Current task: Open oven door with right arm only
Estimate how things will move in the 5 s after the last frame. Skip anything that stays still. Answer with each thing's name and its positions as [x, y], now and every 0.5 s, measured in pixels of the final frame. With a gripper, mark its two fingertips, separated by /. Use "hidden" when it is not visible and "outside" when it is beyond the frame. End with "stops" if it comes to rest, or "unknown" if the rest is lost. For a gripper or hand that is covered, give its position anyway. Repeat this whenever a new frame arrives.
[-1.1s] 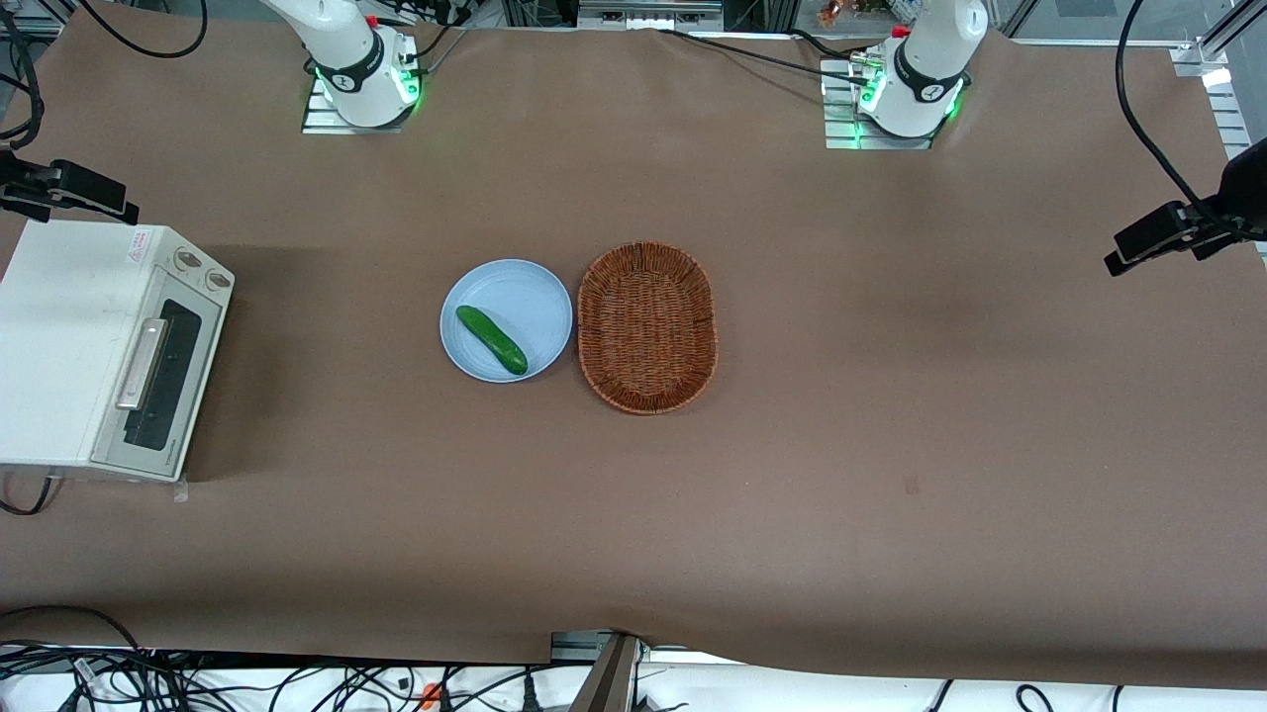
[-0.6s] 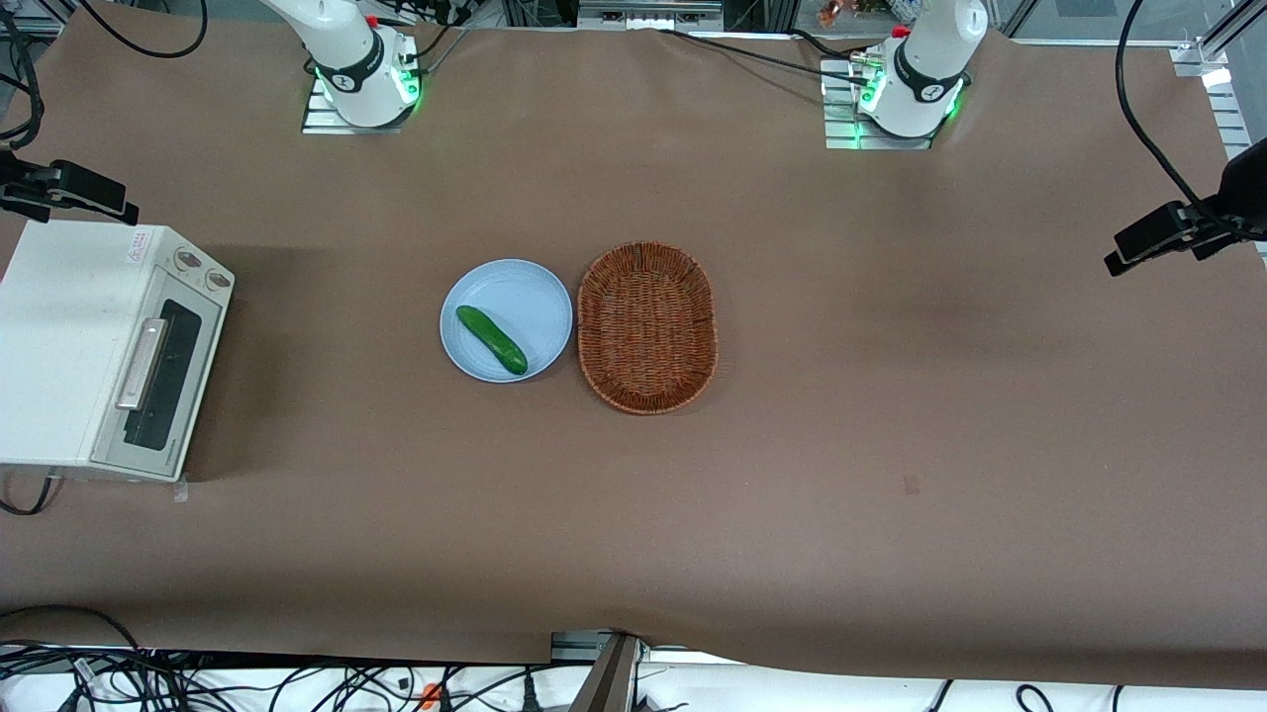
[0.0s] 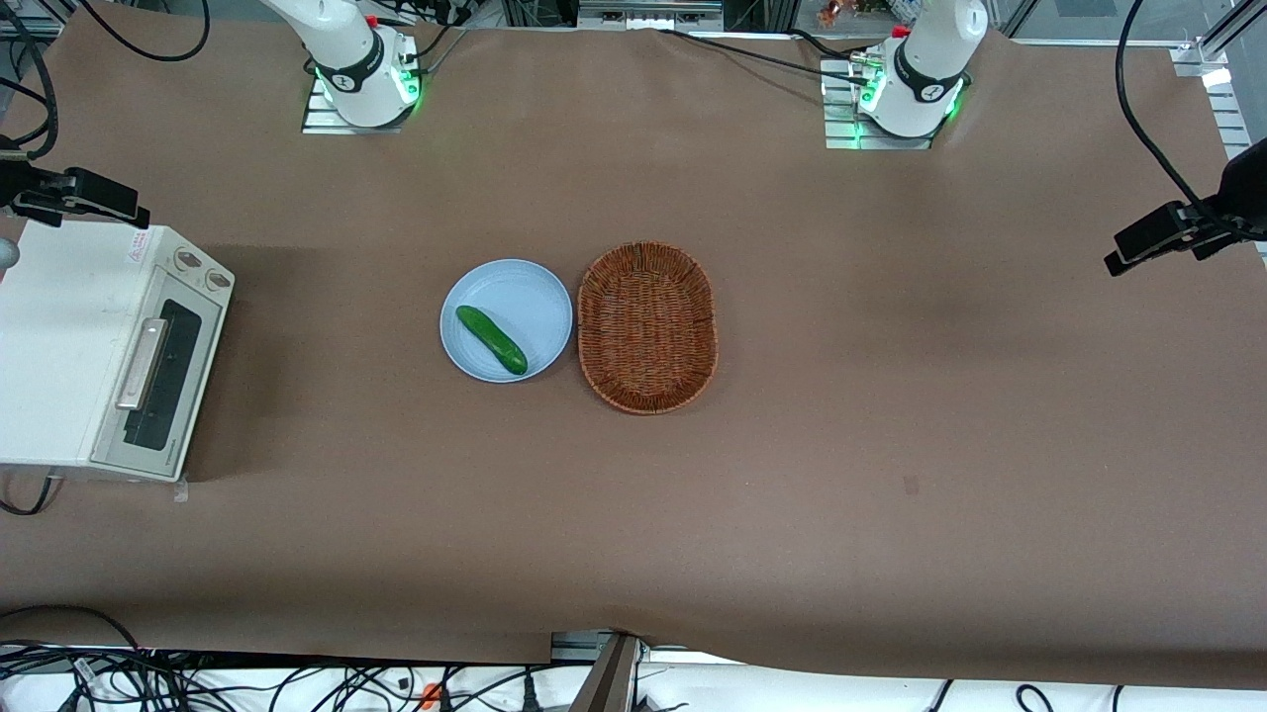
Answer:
left gripper: [148, 220]/[137, 200] [153, 221]/[141, 201] [160, 221]/[149, 202] [224, 221]/[219, 205] [260, 263]/[256, 249] [237, 336]/[239, 316] [193, 364]/[189, 349] [150, 366]/[135, 362] [150, 366]/[139, 362] [153, 366]/[141, 362] [169, 366]/[158, 362]

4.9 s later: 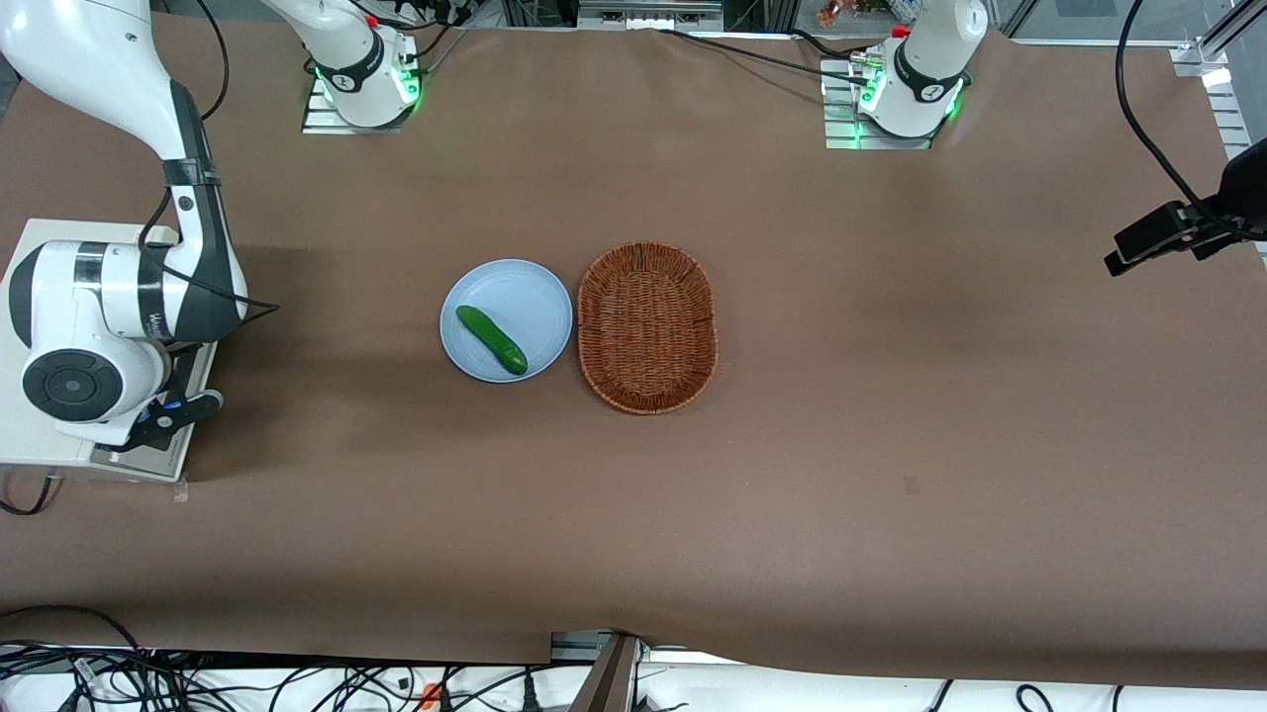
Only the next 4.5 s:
toaster oven door: [166, 374] [193, 376] [230, 384] [237, 387] [244, 391] stops
left gripper: [162, 366]/[150, 362] [212, 369]/[200, 365] [272, 380]/[260, 376] [287, 385]/[275, 381] [302, 390]/[290, 386] [315, 390]/[305, 384] [297, 370]/[292, 358] [216, 319]/[205, 304] [171, 266]/[158, 244] [146, 237]/[135, 214]

